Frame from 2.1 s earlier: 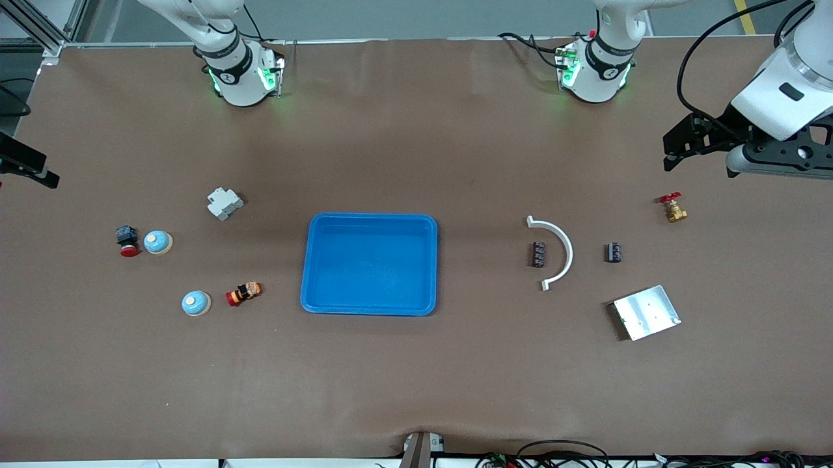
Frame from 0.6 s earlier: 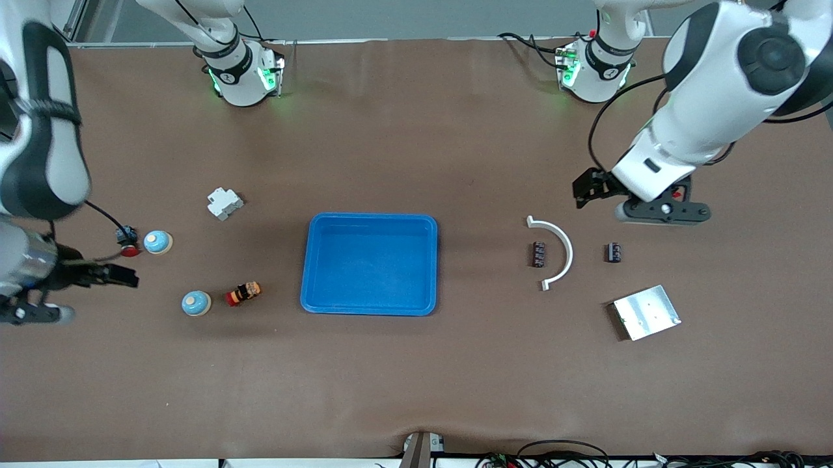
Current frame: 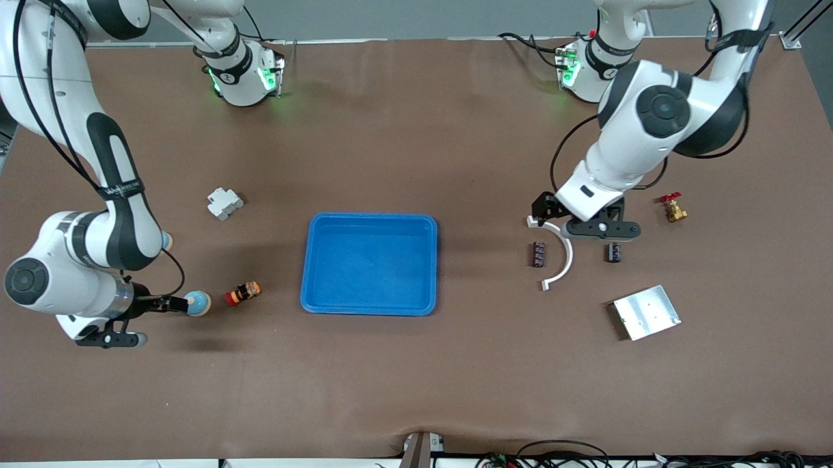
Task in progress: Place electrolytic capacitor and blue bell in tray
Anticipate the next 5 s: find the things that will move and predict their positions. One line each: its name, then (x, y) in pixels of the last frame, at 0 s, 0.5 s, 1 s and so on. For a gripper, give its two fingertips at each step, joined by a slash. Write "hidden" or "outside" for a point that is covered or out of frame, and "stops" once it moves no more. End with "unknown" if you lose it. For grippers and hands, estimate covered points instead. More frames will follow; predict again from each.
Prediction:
blue bell: (195, 303) (195, 303) (195, 303) (195, 303) (195, 303) (193, 303) (204, 297) (250, 275) (311, 252) (332, 244) (336, 248)
black electrolytic capacitor: (538, 254) hidden hidden hidden hidden hidden hidden (514, 263) (487, 267) (465, 275) (434, 281)
robot's left gripper: (539, 224)/(580, 226) (521, 241)/(559, 242) (514, 249)/(550, 250) (518, 256)/(553, 258) (517, 257)/(552, 259) (520, 258)/(552, 259) (528, 264)/(539, 261) (524, 275)/(535, 271) (494, 283)/(499, 272) (470, 284)/(471, 272) (441, 292)/(440, 279)
robot's right gripper: (150, 308)/(185, 309) (166, 307)/(201, 308) (172, 307)/(206, 307) (174, 305)/(207, 306) (176, 305)/(208, 306) (182, 306)/(204, 307) (186, 301)/(209, 302) (247, 280)/(271, 282) (308, 253)/(331, 255) (320, 243)/(343, 246) (318, 241)/(345, 246)

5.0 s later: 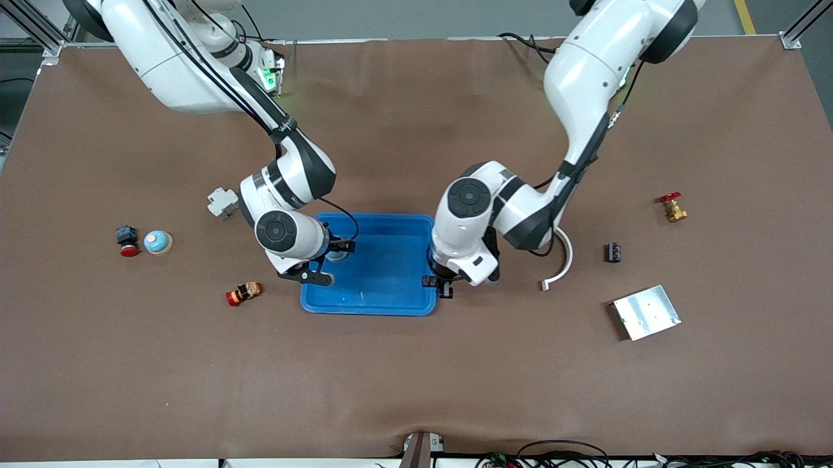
black electrolytic capacitor: (432, 281) (416, 278) stops
robot's left gripper: (439, 292)/(439, 279) (422, 289)/(423, 277) (413, 289)/(414, 278) (408, 287)/(410, 276) (410, 287)/(412, 276) (411, 287)/(412, 277) (416, 294)/(416, 276) (420, 296)/(421, 265) (421, 296)/(423, 263) (433, 296)/(443, 262) (437, 286)/(458, 254)
robot's right gripper: (317, 241)/(346, 246) (301, 247)/(333, 255) (232, 256)/(266, 265) (164, 253)/(197, 265) (127, 240)/(157, 253) (139, 239)/(167, 251) (137, 235)/(166, 245) (132, 232)/(160, 242) (144, 239)/(171, 249) stops

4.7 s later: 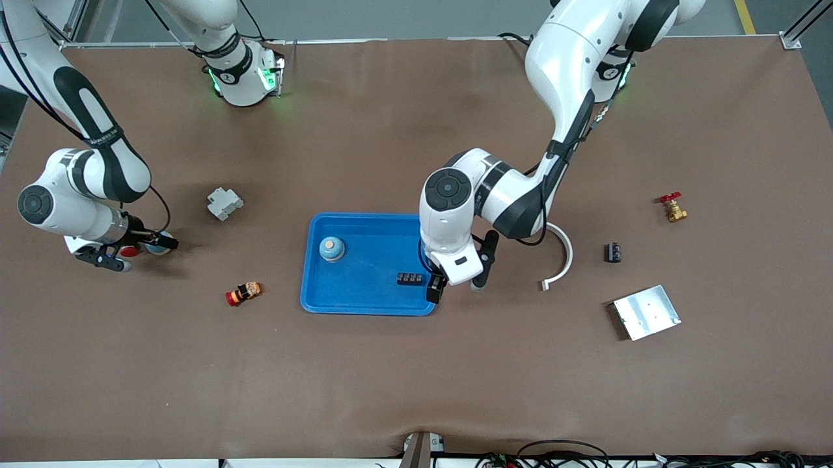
blue bell: (159, 243) (159, 243) (159, 243) (159, 243) (165, 244) (188, 252) (264, 266) (311, 275) (324, 282) (331, 288) (333, 290)
robot's left gripper: (436, 297)/(447, 263) (438, 285)/(463, 256) (441, 284)/(477, 266) (476, 282)/(516, 274) (522, 259)/(563, 256) (571, 259)/(610, 258) (605, 259)/(643, 260) (611, 258)/(648, 258) (601, 260)/(636, 260) (594, 257)/(627, 257) (599, 257)/(625, 257)
robot's right gripper: (146, 236)/(174, 245) (144, 237)/(173, 245) (141, 239)/(171, 247) (145, 240)/(171, 246) (152, 239)/(173, 244) (171, 251)/(195, 254) (252, 264)/(277, 266) (305, 274)/(329, 277) (311, 280)/(335, 284) (303, 283)/(337, 289) (247, 291)/(283, 300)

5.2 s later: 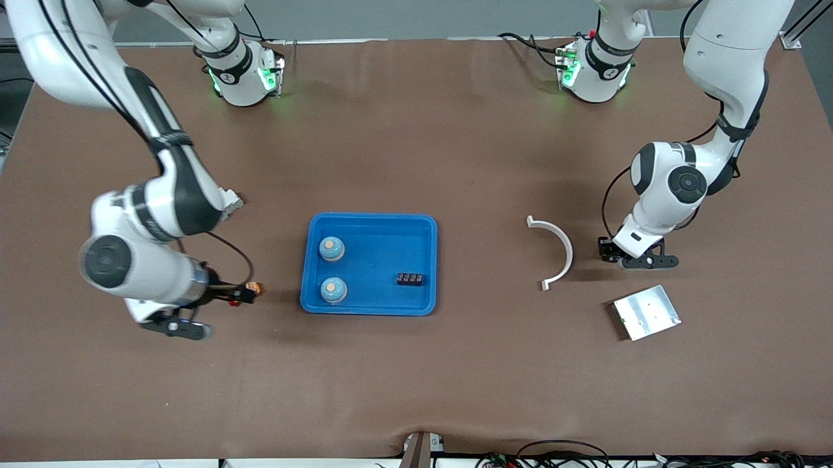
small black electrolytic capacitor: (613, 252) (615, 251) (602, 251) (552, 250) (505, 258) (458, 266) (433, 270) (421, 270) (405, 254) stops
robot's left gripper: (605, 258)/(622, 258) (613, 258)/(625, 258) (605, 259)/(615, 254) (547, 257)/(555, 248) (491, 250)/(497, 238) (455, 270)/(458, 257) (428, 279)/(429, 267) (423, 275)/(422, 263) (406, 257)/(405, 246) (407, 253)/(407, 242) (412, 252)/(413, 241)
robot's right gripper: (208, 290)/(246, 297) (85, 259)/(132, 265) (12, 212)/(67, 220) (19, 216)/(75, 220) (20, 213)/(73, 219) (22, 214)/(76, 219) (7, 205)/(60, 212) (19, 195)/(70, 201) (23, 191)/(73, 197) (28, 187)/(78, 193) (19, 187)/(70, 193)

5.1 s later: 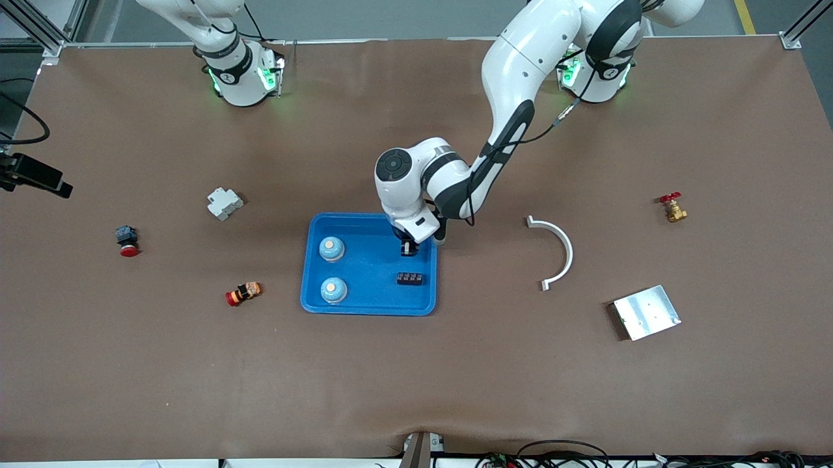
robot's left gripper: (412, 252)/(413, 241) (411, 252)/(413, 241) (414, 250)/(416, 239) (415, 254)/(418, 236) (414, 261)/(419, 231) (414, 261)/(422, 230) (412, 262)/(426, 232) (410, 261)/(432, 235) (412, 261)/(444, 243) (415, 263)/(450, 250) (430, 271)/(467, 263)

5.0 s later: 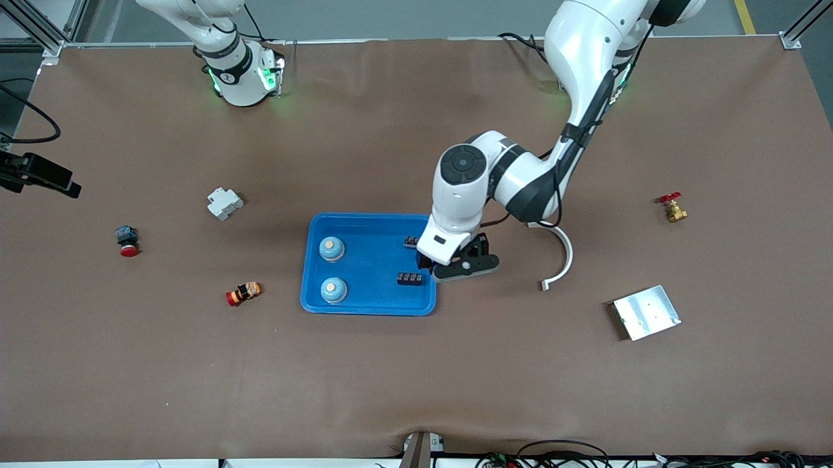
robot's left gripper: (432, 272)/(469, 264) (453, 279)/(493, 275) (459, 275)/(500, 270) (512, 296)/(554, 292) (588, 304)/(633, 302) (633, 280)/(681, 276) (666, 224)/(718, 221) (669, 167)/(724, 169) (668, 142)/(726, 146) (660, 141)/(716, 147) (662, 140)/(719, 146)
robot's right gripper: (25, 188)/(77, 192) (28, 188)/(80, 192) (28, 188)/(80, 192) (28, 188)/(81, 192) (28, 188)/(81, 192) (29, 188)/(81, 192) (40, 189)/(93, 192) (41, 189)/(94, 191) (40, 189)/(93, 191) (35, 186)/(87, 189) (25, 176)/(76, 179)

